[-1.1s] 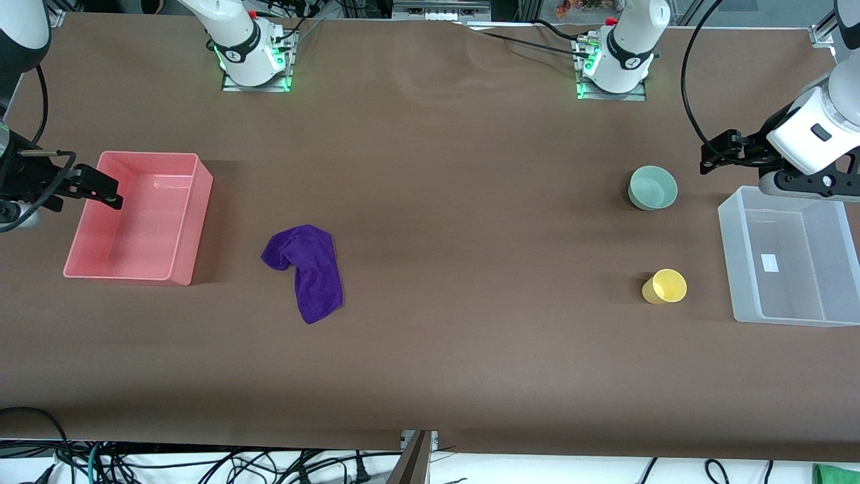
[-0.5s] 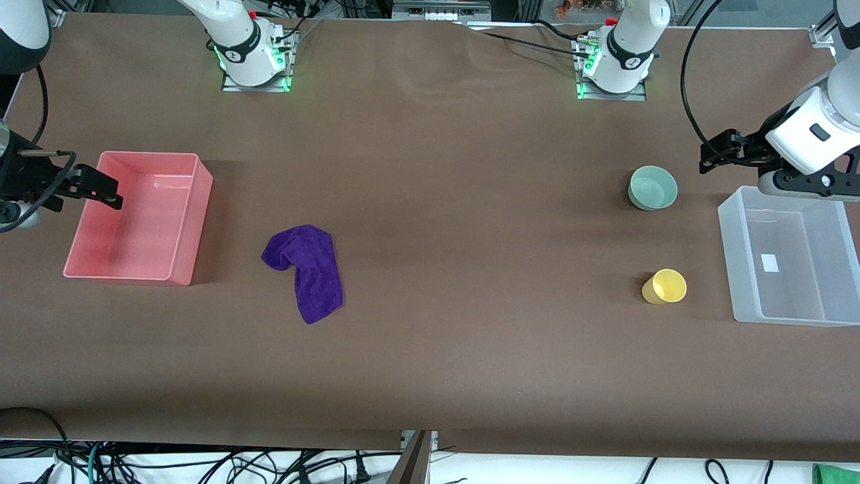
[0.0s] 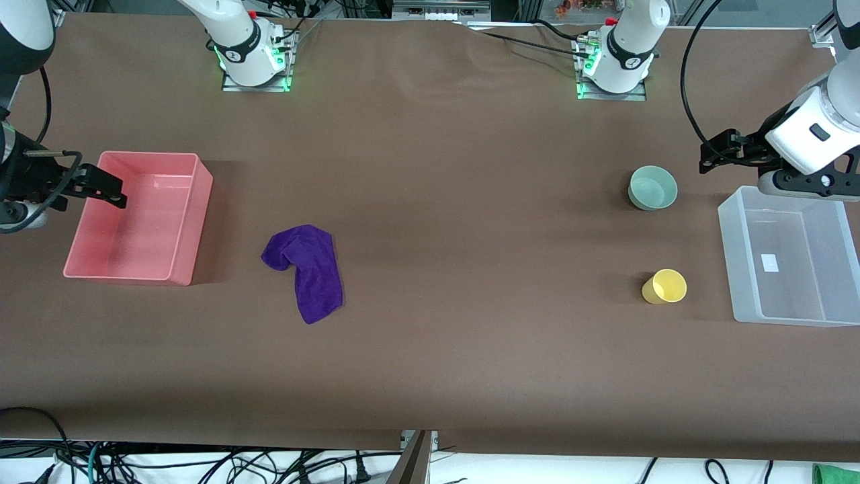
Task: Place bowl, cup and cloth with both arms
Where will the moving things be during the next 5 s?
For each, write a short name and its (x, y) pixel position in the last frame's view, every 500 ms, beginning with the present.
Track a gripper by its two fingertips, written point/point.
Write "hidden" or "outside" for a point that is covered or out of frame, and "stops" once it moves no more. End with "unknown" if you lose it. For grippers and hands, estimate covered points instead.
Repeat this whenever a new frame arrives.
purple cloth: (308, 270) (308, 270) (308, 270) (308, 270) (308, 270) (308, 270) (307, 271) (258, 266) (196, 241) (138, 211) (144, 209)
pale green bowl: (653, 187) (653, 187) (653, 187) (653, 187) (653, 187) (653, 187) (653, 187) (653, 191) (705, 195) (779, 196) (804, 215)
robot's left gripper: (703, 168)/(757, 172) (702, 167)/(756, 172) (702, 167)/(755, 172) (705, 158)/(757, 161) (702, 177)/(744, 180) (694, 192)/(725, 201) (663, 194)/(684, 203) (663, 203)/(667, 204) (694, 200)/(695, 201) (806, 198)/(807, 199) (824, 233)/(824, 233)
robot's right gripper: (67, 205)/(122, 203) (105, 212)/(157, 207) (164, 241)/(209, 235) (235, 252)/(274, 251) (280, 258)/(315, 259) (290, 262)/(321, 263) (304, 264)/(310, 265) (263, 262)/(267, 262) (146, 220)/(151, 219) (103, 192)/(107, 192) (111, 190)/(124, 190)

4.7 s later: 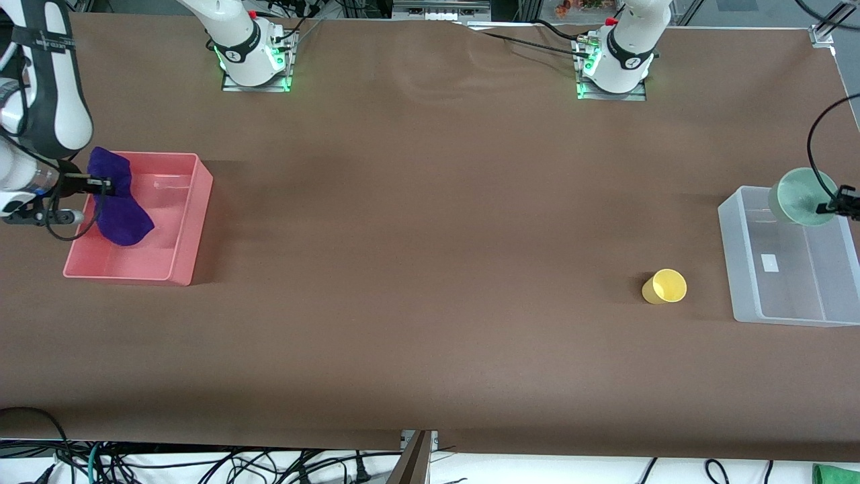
purple cloth: (120, 202) (155, 212) stops
pale green bowl: (802, 196) (805, 224) (795, 240) (786, 248) (779, 254) stops
yellow cup: (664, 286) (664, 286) (664, 286) (664, 286) (664, 286) (666, 286) (691, 276) (782, 235) (798, 236) (787, 249) (783, 247)
robot's left gripper: (819, 209)/(820, 209) (823, 237)/(823, 238) (813, 252)/(815, 252) (801, 257)/(825, 272) (737, 279)/(773, 293) (670, 290)/(691, 297) (700, 281)/(701, 282) (814, 232)/(815, 233) (816, 238)/(819, 239) (816, 237)/(848, 248) (781, 208)/(832, 219)
robot's right gripper: (108, 191)/(112, 191) (105, 190)/(127, 190) (73, 193)/(115, 191) (64, 209)/(117, 197) (55, 201)/(110, 189) (92, 184)/(146, 178) stops

